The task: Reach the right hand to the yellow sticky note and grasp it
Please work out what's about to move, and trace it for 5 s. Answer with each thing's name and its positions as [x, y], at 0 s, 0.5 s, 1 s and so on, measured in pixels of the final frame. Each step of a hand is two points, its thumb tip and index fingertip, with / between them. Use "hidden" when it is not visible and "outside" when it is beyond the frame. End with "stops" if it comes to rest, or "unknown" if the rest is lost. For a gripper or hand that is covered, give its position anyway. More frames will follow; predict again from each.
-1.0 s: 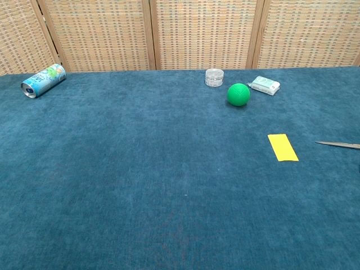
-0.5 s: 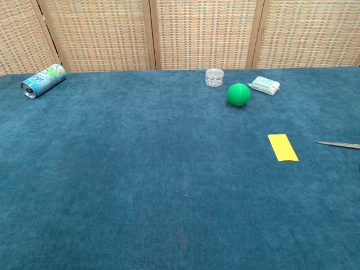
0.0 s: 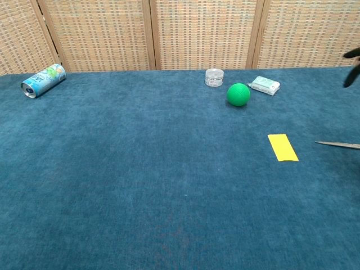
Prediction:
right robot hand: [359, 92]/[345, 86] [304, 101]/[290, 103] [292, 119]/[280, 123] [289, 124]/[278, 129] [290, 130]/[280, 134] [289, 130]/[272, 113] [289, 132]/[273, 109] [287, 133]/[281, 125] [286, 136]/[282, 131] [285, 139]/[284, 135] [285, 138]/[284, 135]

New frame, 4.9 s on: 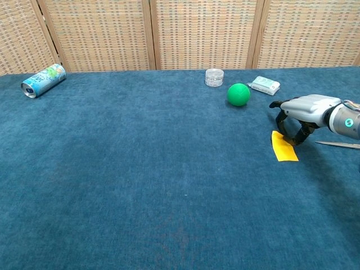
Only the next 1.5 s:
yellow sticky note: [283, 147] [283, 147] [286, 146] [345, 149]
right robot hand: [285, 138]/[284, 135] [284, 137]/[284, 134] [287, 128]/[289, 126] outside

